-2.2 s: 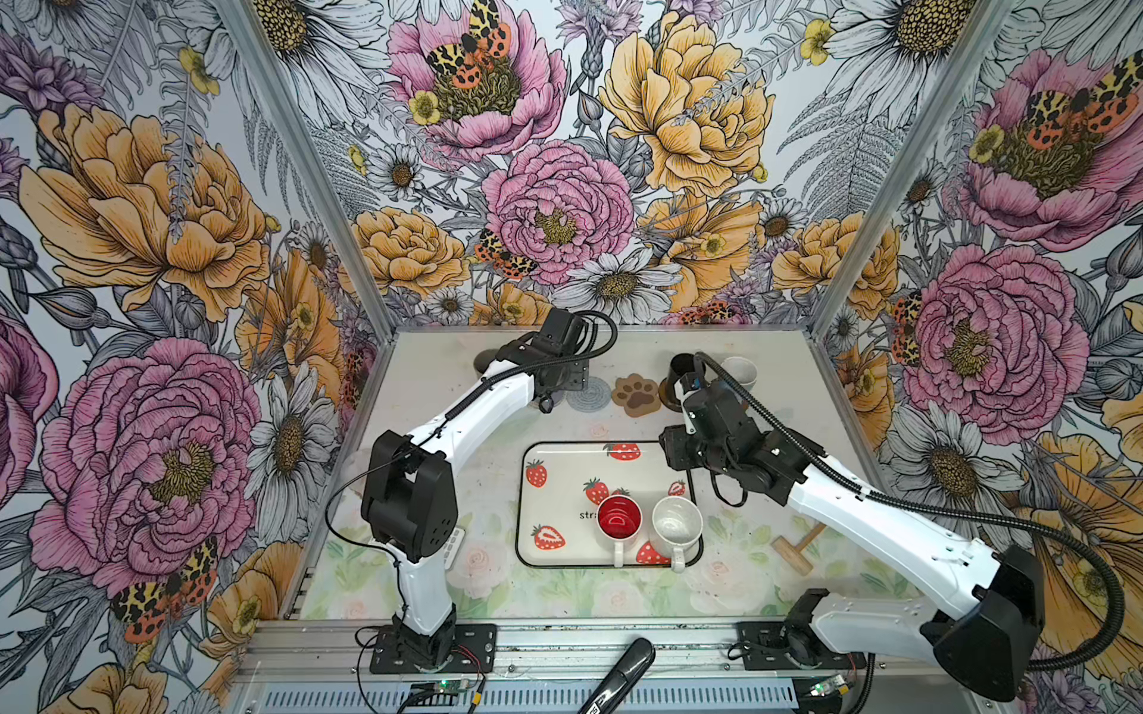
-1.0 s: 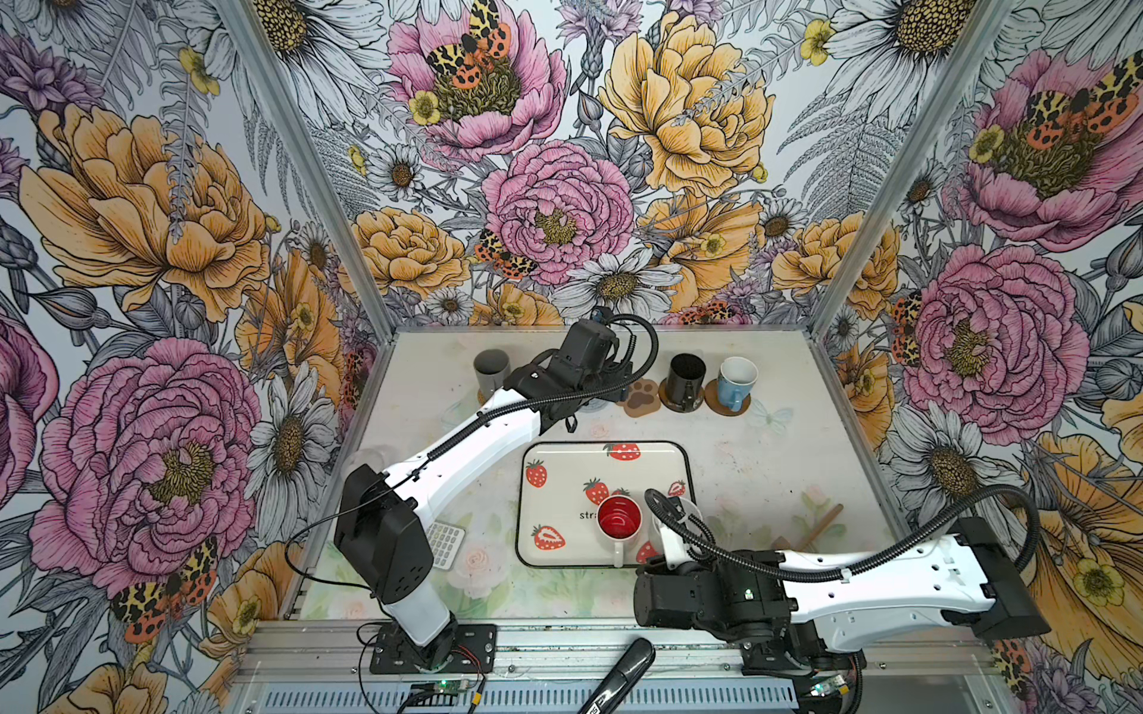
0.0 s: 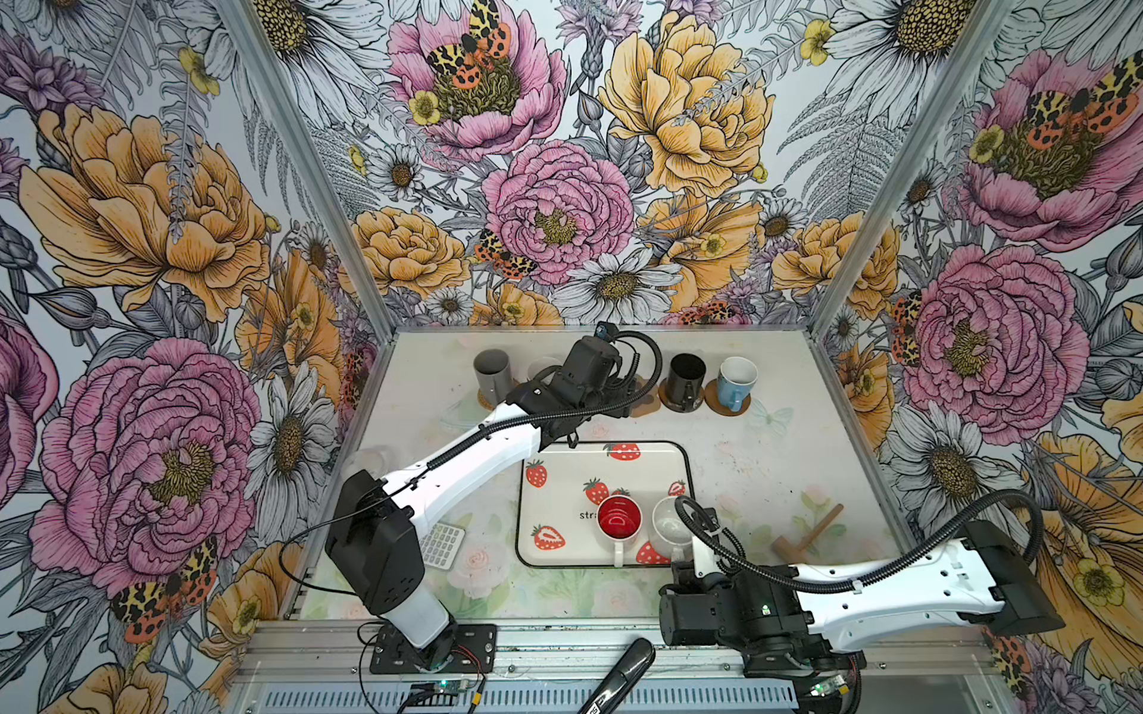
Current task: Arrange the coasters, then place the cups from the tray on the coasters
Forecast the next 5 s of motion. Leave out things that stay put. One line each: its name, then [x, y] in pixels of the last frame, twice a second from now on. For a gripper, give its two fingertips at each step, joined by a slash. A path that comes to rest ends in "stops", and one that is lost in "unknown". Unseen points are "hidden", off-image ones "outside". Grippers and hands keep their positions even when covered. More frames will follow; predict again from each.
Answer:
white mug: [677, 527] [677, 526] [675, 524] [672, 522] [669, 505] [670, 458] [673, 396] [661, 386] [648, 377] stops
left gripper: [598, 386]/[627, 398] [598, 386]/[627, 398] [598, 387]/[627, 400] [598, 387]/[627, 400] [594, 386]/[622, 398] [577, 381]/[606, 392] [555, 375]/[586, 384] [550, 373]/[580, 382] [544, 371]/[575, 380] stops
right gripper: [670, 569]/[695, 568] [670, 562]/[690, 561] [673, 554]/[684, 554] [671, 550]/[681, 550] [668, 531]/[679, 530] [670, 482]/[680, 480] [673, 418]/[684, 414] [661, 406]/[671, 402] [649, 394]/[659, 390] [643, 388]/[651, 384] [641, 389]/[650, 386]

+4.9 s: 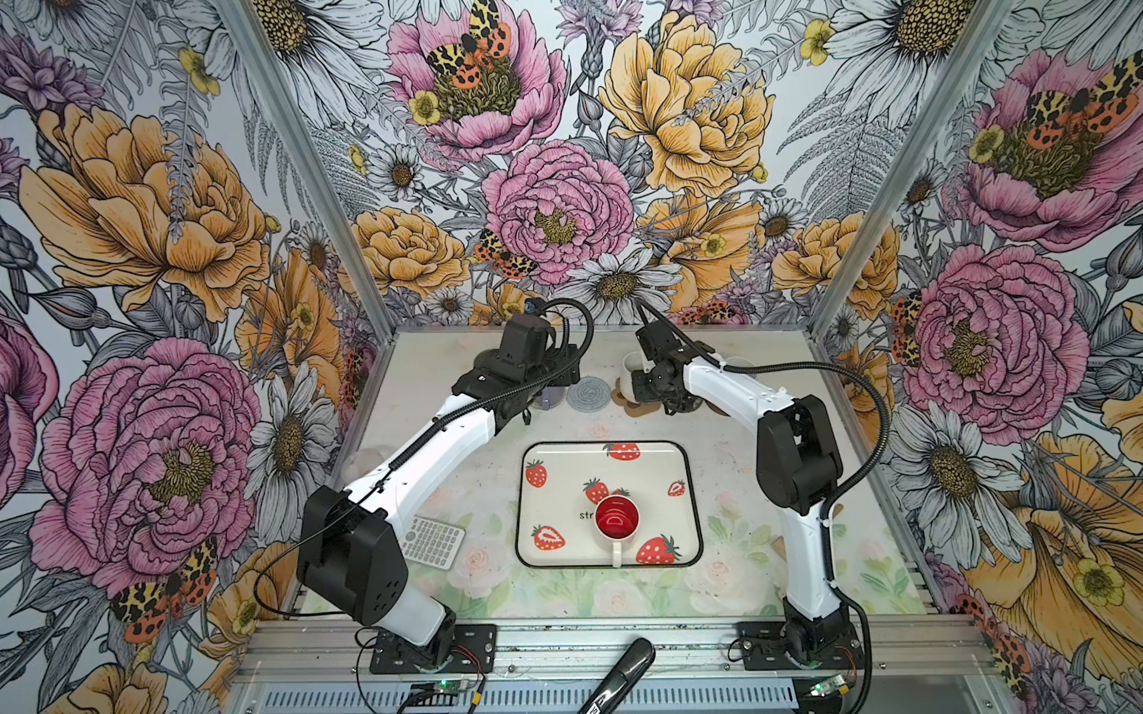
left gripper: [541, 369]/[571, 378] [541, 369]/[571, 378] [541, 369]/[571, 378] [537, 376]/[569, 386] [550, 391]/[580, 403] [605, 452]/[621, 477] [639, 511]/[641, 537] [629, 521]/[637, 546] [621, 515]/[641, 528] [622, 512]/[638, 520] [621, 506]/[632, 511]
right gripper: [641, 389]/[650, 386] [641, 391]/[650, 387] [639, 391]/[652, 387] [631, 389]/[655, 381] [627, 378]/[652, 369] [632, 350]/[659, 343] [648, 378]/[673, 368] [660, 383]/[685, 372] stops

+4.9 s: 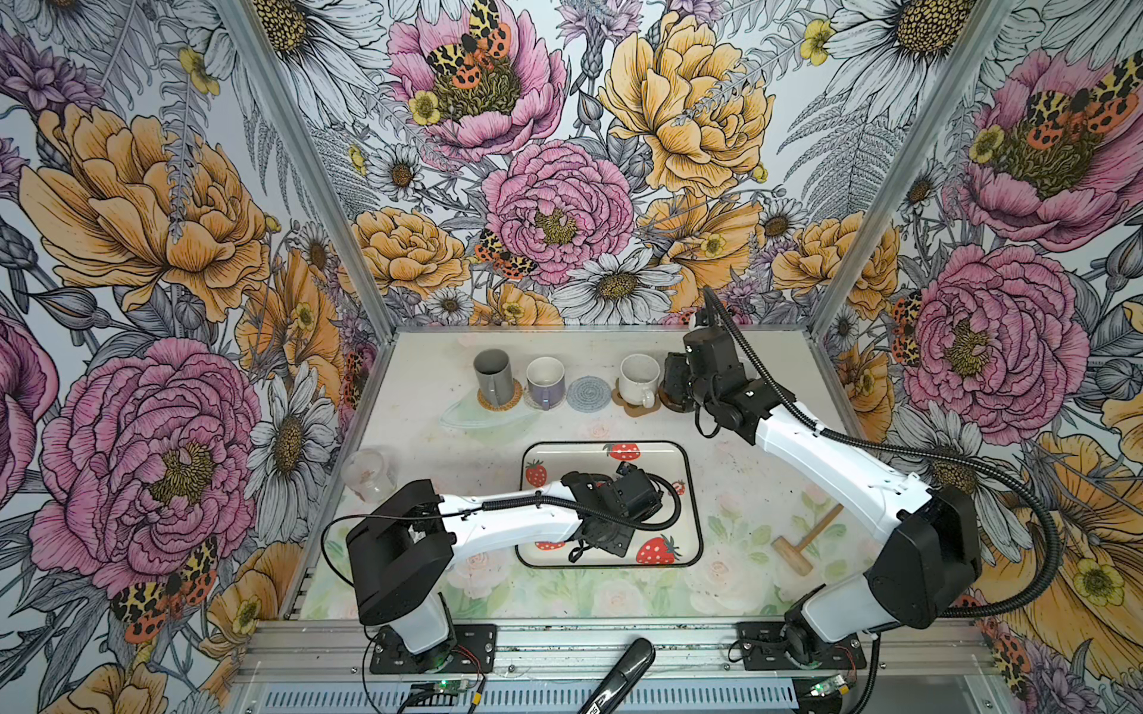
left gripper: [623, 511]/[634, 516] [613, 486]/[623, 491] [602, 461]/[613, 466] [599, 416]/[610, 419] [597, 380]/[607, 382] [597, 379]/[607, 381] [597, 379]/[607, 381] [594, 380]/[609, 382] [590, 377]/[611, 380] [539, 386]/[567, 391] [452, 418]/[489, 425]
right gripper: [666, 384]/[691, 373] [666, 384]/[691, 373] [666, 384]/[691, 373] [664, 385]/[689, 374] [663, 386]/[688, 375] [664, 386]/[689, 375] [664, 386]/[689, 375] [664, 386]/[689, 375] [665, 386]/[690, 375] [698, 393]/[726, 384] [734, 416]/[768, 409]

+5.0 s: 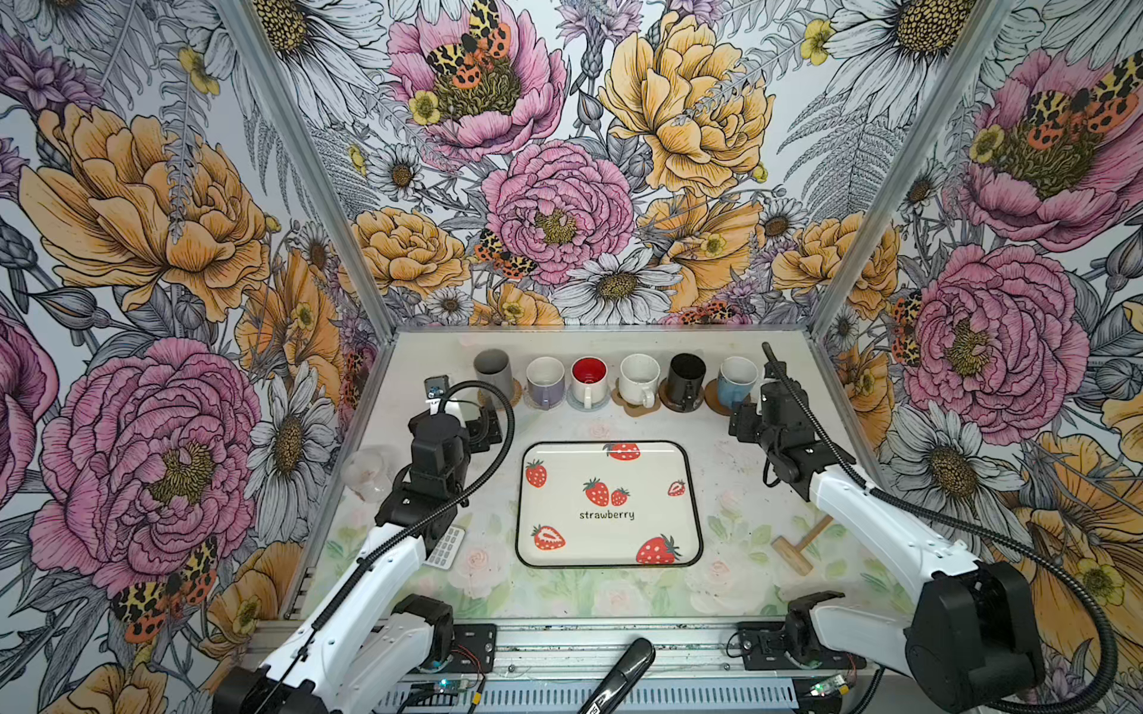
left gripper: [452, 418]/[489, 425] [416, 436]/[468, 436] [414, 430]/[471, 430] [414, 426]/[471, 424] stops
right gripper: [734, 416]/[768, 409] [743, 430]/[786, 427] stops

